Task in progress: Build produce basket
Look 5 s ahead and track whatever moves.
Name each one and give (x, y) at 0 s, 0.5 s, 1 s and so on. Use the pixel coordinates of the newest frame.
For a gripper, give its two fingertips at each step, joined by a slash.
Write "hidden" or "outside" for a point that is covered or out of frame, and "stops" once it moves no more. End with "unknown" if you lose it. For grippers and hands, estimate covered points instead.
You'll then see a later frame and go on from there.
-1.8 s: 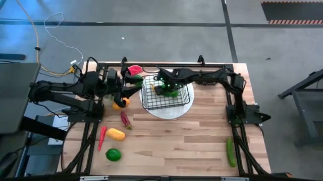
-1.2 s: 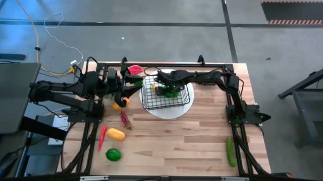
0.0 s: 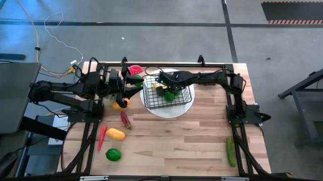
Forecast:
robot's left gripper: (144, 80)/(144, 87) (144, 80)/(144, 87) (144, 79)/(144, 86) (145, 80)/(145, 86) (145, 80)/(145, 87) (145, 80)/(145, 87) (145, 81)/(145, 88) (146, 83)/(146, 90) (146, 84)/(146, 90) (137, 102)/(136, 111) (132, 114)/(129, 123)
robot's right gripper: (162, 93)/(172, 90) (176, 83)/(187, 76) (190, 97)/(200, 91) (191, 87)/(198, 77) (192, 98)/(194, 85) (195, 93)/(193, 82) (191, 96)/(193, 82) (188, 98)/(189, 88) (189, 90)/(191, 82) stops

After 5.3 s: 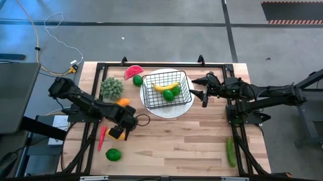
purple-red vegetable: hidden hidden hidden hidden hidden hidden (151, 103) (154, 90) (155, 90) (157, 76) (155, 84)
robot's left gripper: (129, 121)/(124, 129) (127, 121)/(121, 128) (128, 119)/(123, 126) (128, 118)/(123, 126) (127, 120)/(124, 125) (129, 118)/(127, 122) (156, 102)/(154, 107) (158, 89)/(157, 93) (158, 88)/(157, 92) (158, 76)/(160, 79) (159, 87)/(162, 89)

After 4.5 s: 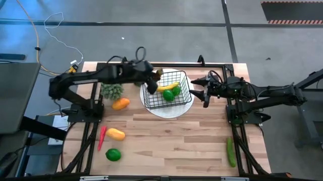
purple-red vegetable: (157, 76) (155, 84) (153, 90) (152, 94) (151, 98) stops
robot's left gripper: (158, 76)/(160, 79) (159, 87)/(162, 89) (155, 83)/(159, 83) (154, 84)/(158, 85) (154, 84)/(160, 86) (167, 78)/(170, 84) (152, 86)/(151, 93) (148, 83)/(148, 90) stops
robot's right gripper: (189, 90)/(190, 82) (189, 90)/(190, 83) (189, 90)/(190, 83) (189, 90)/(190, 83) (189, 91)/(190, 84) (189, 90)/(190, 83) (189, 89)/(190, 82) (189, 88)/(191, 81) (189, 88)/(191, 81) (203, 73)/(210, 70) (213, 77)/(220, 78)

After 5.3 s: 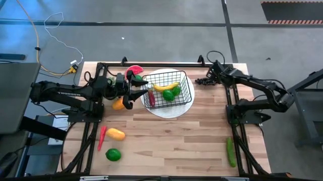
dark grape bunch: (206, 81) (206, 82) (206, 83) (206, 83) (205, 81) (201, 78) (194, 81) (188, 87) (183, 86) (172, 87) (161, 96)
robot's right gripper: (214, 78)/(221, 81) (212, 81)/(217, 85) (210, 80)/(214, 84) (210, 81)/(213, 84) (210, 71)/(211, 71) (203, 58)/(203, 57) (186, 82)/(186, 81) (183, 82)/(183, 81) (182, 80)/(183, 79) (161, 85)/(162, 84) (155, 97)/(155, 96)

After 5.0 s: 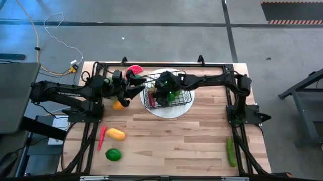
robot's left gripper: (147, 80)/(145, 87) (147, 80)/(145, 87) (147, 81)/(145, 87) (147, 81)/(146, 87) (148, 83)/(147, 89) (150, 87)/(150, 94) (150, 87)/(150, 94) (150, 85)/(150, 92) (151, 86)/(149, 99) (134, 124)/(129, 138) (121, 131)/(118, 144)
robot's right gripper: (155, 97)/(155, 96) (156, 96)/(156, 95) (155, 96)/(158, 91) (166, 95)/(169, 88) (181, 92)/(181, 85) (185, 94)/(185, 86) stops

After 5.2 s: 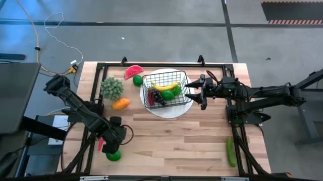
yellow-orange oblong fruit: hidden (116, 134) (116, 134) (113, 135) (117, 133) (125, 129) (134, 117) (143, 102) (148, 94) stops
robot's left gripper: (120, 131)/(117, 144) (119, 130)/(117, 142) (118, 129)/(115, 141) (118, 129)/(117, 141) (118, 132)/(117, 140) (126, 131)/(124, 139) (157, 99)/(157, 107) (157, 86)/(157, 93) (154, 87)/(153, 94) stops

